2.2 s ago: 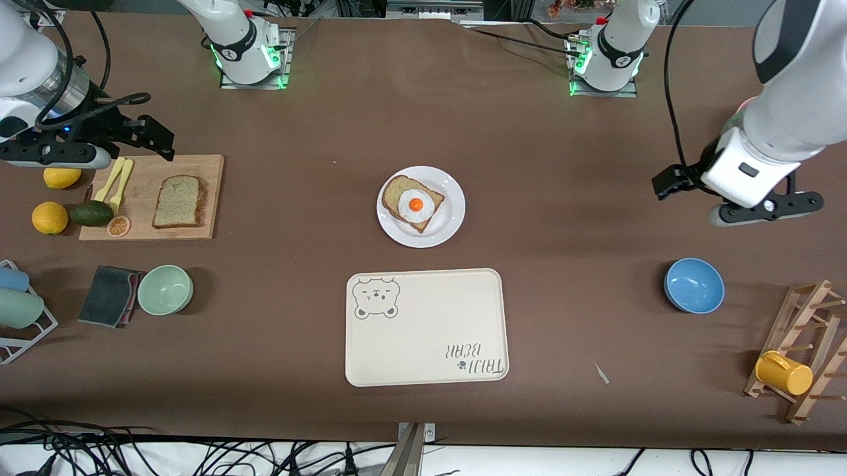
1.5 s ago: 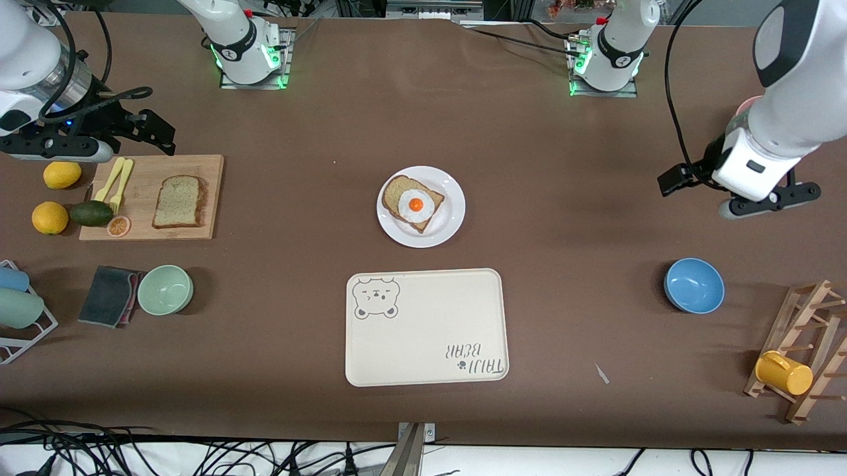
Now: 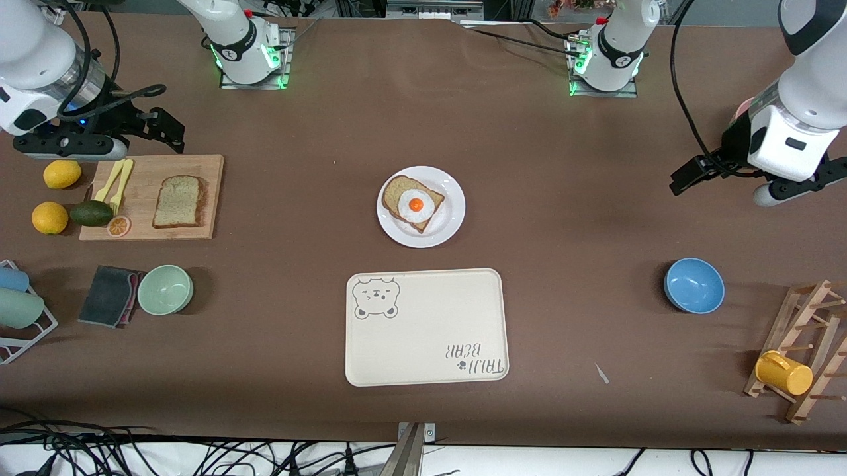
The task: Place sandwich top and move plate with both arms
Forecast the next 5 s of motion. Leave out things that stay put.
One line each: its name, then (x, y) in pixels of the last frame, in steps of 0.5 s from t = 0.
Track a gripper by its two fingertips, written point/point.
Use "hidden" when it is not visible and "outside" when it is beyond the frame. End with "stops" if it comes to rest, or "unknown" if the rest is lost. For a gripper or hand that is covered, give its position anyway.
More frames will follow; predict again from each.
plain bread slice: (179, 202) (179, 202) (179, 202) (179, 202) (179, 202) (179, 202) (179, 202) (179, 202) (177, 204) (175, 211) (209, 211)
robot's left gripper: (675, 189)/(719, 174) (710, 191)/(757, 178) (717, 198)/(763, 184) (725, 199)/(770, 185) (716, 198)/(763, 186) (717, 197)/(762, 185) (708, 194)/(752, 183) (713, 192)/(757, 180) (718, 192)/(766, 184) (728, 198)/(775, 190) (727, 199)/(774, 192)
robot's right gripper: (129, 148)/(179, 149) (139, 150)/(187, 151) (170, 175)/(211, 177) (181, 182)/(217, 184) (176, 192)/(210, 194) (176, 198)/(204, 199) (177, 201)/(201, 202) (181, 201)/(200, 203) (186, 200)/(193, 201) (179, 203)/(181, 203) (205, 198)/(207, 198)

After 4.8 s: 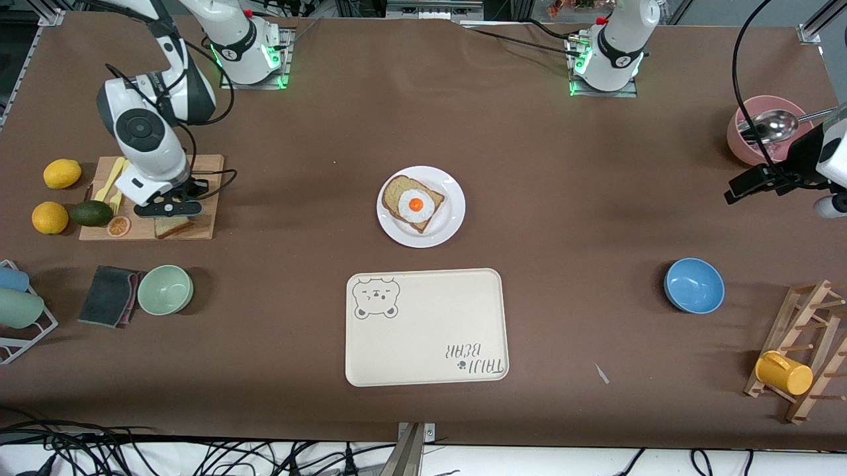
plain bread slice: (175, 216) (245, 207) (315, 198) (388, 193) (403, 191) (414, 194) stops
robot's left gripper: (728, 199)/(774, 191) (727, 199)/(773, 192) (725, 199)/(771, 192) (720, 199)/(767, 193) (720, 199)/(766, 193) (718, 201)/(765, 194) (713, 203)/(759, 197) (707, 203)/(753, 197) (707, 203)/(753, 197) (695, 204)/(740, 197) (659, 222)/(698, 215)
robot's right gripper: (183, 199)/(185, 199) (240, 196)/(242, 196) (327, 183)/(329, 183) (423, 179)/(425, 180) (428, 186)/(430, 186) (429, 182)/(433, 184) (413, 184)/(441, 195) (359, 178)/(400, 191) (285, 182)/(328, 195) (202, 179)/(248, 187) (121, 160)/(170, 166)

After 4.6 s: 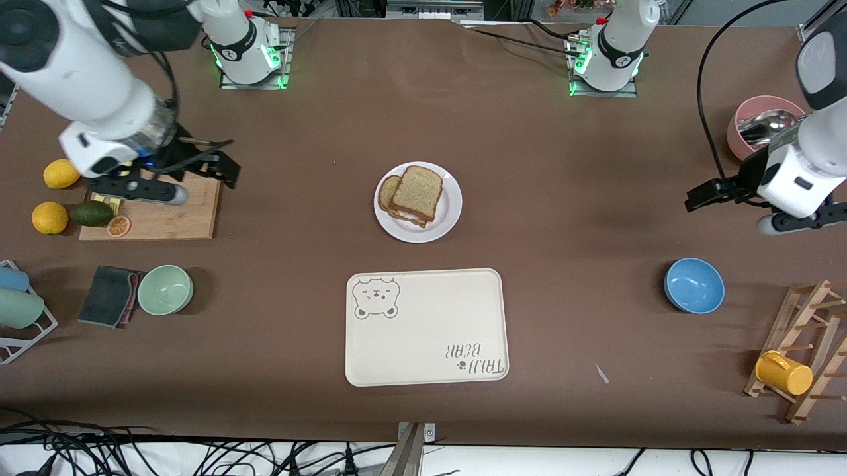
robot's left gripper: (688, 206)/(733, 199) (653, 223)/(690, 216) (602, 231)/(632, 224) (546, 242)/(573, 236) (502, 228)/(523, 222) (472, 215)/(489, 214) (450, 207)/(466, 212) (453, 210)/(470, 216) (441, 201)/(456, 207) (446, 200)/(454, 203) (449, 201)/(450, 202)
robot's right gripper: (185, 178)/(232, 184) (111, 153)/(160, 159) (98, 146)/(149, 154) (89, 152)/(139, 160) (85, 156)/(134, 165) (83, 163)/(132, 172) (84, 164)/(133, 173) (86, 166)/(135, 175) (90, 166)/(140, 175) (92, 168)/(142, 177) (95, 176)/(144, 184)

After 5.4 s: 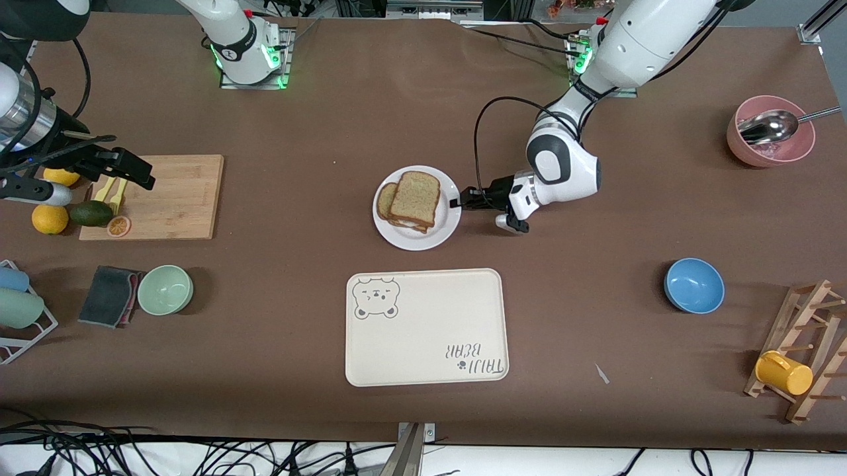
plain bread slice: (416, 198) (418, 223) (421, 248) (422, 272) (424, 296) (426, 308) stops
white round plate: (417, 208) (420, 234) (422, 259) (424, 283) (427, 307) (428, 319) stops
toast with fried egg: (406, 206) (407, 234) (409, 259) (411, 283) (413, 307) (416, 318) stops
robot's left gripper: (450, 205)/(451, 205) (456, 226)/(457, 226) (464, 262)/(465, 262) (459, 291)/(460, 291) (458, 298)/(459, 298) (461, 305)/(471, 305) (475, 284)/(490, 285) (497, 252)/(514, 256) (516, 225)/(537, 232) (539, 211)/(561, 223) (573, 210)/(599, 219)

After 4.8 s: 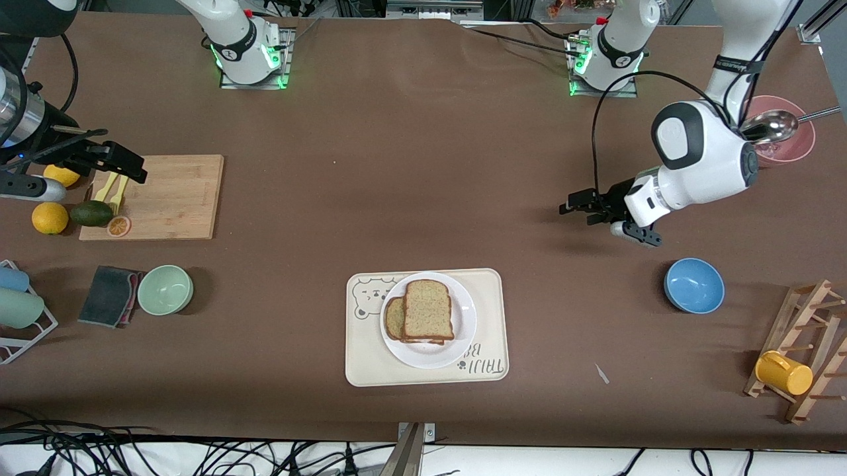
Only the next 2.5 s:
robot's left gripper: (560, 211)/(585, 221) (619, 208)/(651, 216) (673, 221)/(716, 223) (732, 216)/(780, 213) (735, 215)/(785, 209) (737, 214)/(787, 208)

